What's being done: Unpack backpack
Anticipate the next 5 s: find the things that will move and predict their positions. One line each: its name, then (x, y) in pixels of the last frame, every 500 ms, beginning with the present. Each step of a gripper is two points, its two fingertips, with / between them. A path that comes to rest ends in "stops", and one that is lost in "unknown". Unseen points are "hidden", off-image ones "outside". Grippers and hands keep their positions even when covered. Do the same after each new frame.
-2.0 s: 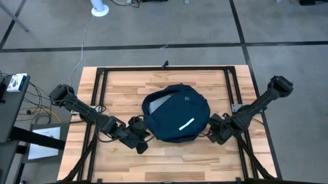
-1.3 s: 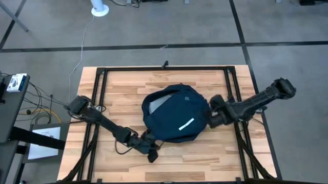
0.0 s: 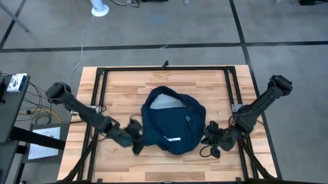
robot's left gripper: (147, 139)/(147, 139) (161, 157)/(161, 157) (153, 154)/(153, 154) (142, 131)/(142, 131) (143, 138)/(143, 138) (143, 137)/(143, 137) (143, 137)/(143, 137) (145, 134)/(145, 134) (145, 133)/(145, 133) (149, 124)/(149, 124) (151, 117)/(151, 118)
robot's right gripper: (201, 142)/(201, 142) (199, 127)/(199, 127) (189, 122)/(189, 122) (176, 110)/(177, 103) (175, 113)/(175, 108) (174, 101)/(174, 101) (185, 98)/(186, 97) (191, 97)/(193, 93) (206, 123)/(206, 118) (193, 123)/(195, 118) (187, 115)/(189, 110)

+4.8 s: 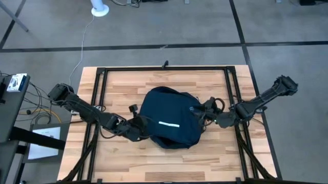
navy blue backpack: (172, 118) (172, 118) (172, 118) (172, 118) (172, 118) (173, 112) (175, 108) stops
robot's left gripper: (151, 116)/(151, 117) (151, 115)/(152, 116) (162, 121)/(164, 126) (161, 153)/(161, 158) (153, 161)/(153, 163) (160, 132)/(160, 132) (153, 116)/(153, 116) (160, 129)/(161, 132) (170, 134)/(171, 140) (166, 133)/(168, 139) (166, 133)/(167, 139)
robot's right gripper: (189, 111)/(192, 106) (183, 112)/(185, 107) (193, 132)/(192, 123) (203, 134)/(201, 125) (202, 132)/(201, 124) (204, 134)/(203, 127) (204, 136)/(204, 128) (204, 135)/(204, 125) (202, 144)/(201, 133) (194, 146)/(194, 136) (183, 137)/(182, 129)

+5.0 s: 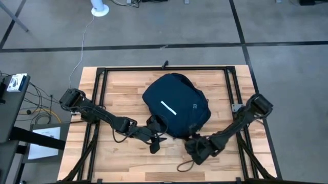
navy blue backpack: (176, 106) (176, 105) (176, 104) (175, 105) (175, 105) (177, 105) (179, 108) (186, 115) (192, 119) stops
robot's left gripper: (166, 133)/(167, 139) (163, 133)/(165, 139) (167, 138)/(167, 144) (171, 129)/(174, 135) (174, 125)/(177, 131) (177, 132)/(177, 133) (172, 133)/(172, 133) (161, 130)/(161, 130) (158, 128)/(158, 128) (165, 129)/(165, 129) (165, 129)/(165, 129)
robot's right gripper: (183, 137)/(182, 129) (177, 130)/(177, 129) (176, 123)/(176, 123) (177, 126)/(177, 126) (177, 126)/(177, 126) (180, 126)/(180, 126) (188, 130)/(188, 130) (204, 134)/(204, 134) (216, 135)/(216, 133) (186, 142)/(187, 135) (172, 135)/(174, 125)

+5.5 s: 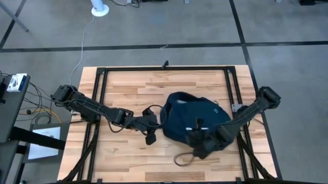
navy blue backpack: (196, 122) (202, 126) (204, 128) (204, 128) (199, 125) (188, 117) (173, 106) stops
robot's left gripper: (162, 127)/(162, 127) (167, 124)/(167, 124) (167, 131)/(167, 131) (164, 128)/(164, 128) (163, 129)/(163, 129) (164, 125)/(164, 125) (162, 124)/(162, 124) (166, 123)/(166, 123) (150, 134)/(150, 134) (151, 144)/(151, 144) (166, 139)/(167, 142)
robot's right gripper: (186, 135)/(186, 135) (210, 142)/(210, 142) (204, 148)/(206, 143) (232, 159)/(232, 159) (228, 134)/(228, 134) (196, 104)/(196, 104) (207, 112)/(207, 112) (193, 122)/(193, 122) (179, 130)/(179, 130) (176, 137)/(176, 132) (187, 136)/(186, 128)

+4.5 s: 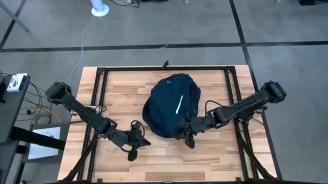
robot's left gripper: (151, 144)/(151, 144) (166, 139)/(167, 142) (177, 142)/(178, 146) (180, 137)/(182, 140) (180, 146)/(182, 148) (180, 143)/(183, 145) (182, 136)/(187, 140) (185, 133)/(189, 136) (188, 140)/(188, 140) stops
robot's right gripper: (176, 137)/(176, 132) (187, 136)/(186, 128) (190, 136)/(188, 128) (192, 136)/(189, 129) (193, 135)/(191, 128) (194, 134)/(192, 128) (195, 134)/(193, 128) (195, 134)/(193, 128) (194, 136)/(191, 130) (191, 137)/(188, 130) (189, 132)/(186, 126)

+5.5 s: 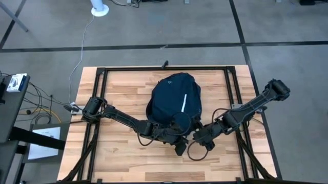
navy blue backpack: (174, 104) (175, 105) (177, 108) (180, 109) (181, 110) (182, 113) (183, 116) (184, 119) (186, 121) (189, 121) (192, 121)
robot's left gripper: (188, 141)/(188, 141) (189, 141)/(189, 141) (183, 147)/(183, 147) (159, 142)/(159, 142) (150, 131)/(150, 131) (161, 137)/(161, 137) (167, 150)/(167, 150) (170, 146)/(170, 146) (168, 143)/(168, 143) (163, 144)/(163, 144) (162, 137)/(162, 137)
robot's right gripper: (192, 138)/(189, 132) (188, 134)/(186, 131) (193, 132)/(193, 132) (201, 129)/(201, 129) (203, 129)/(203, 129) (204, 131)/(203, 125) (190, 152)/(188, 141) (176, 152)/(175, 142) (178, 142)/(179, 136) (187, 141)/(187, 141) (194, 146)/(194, 146)

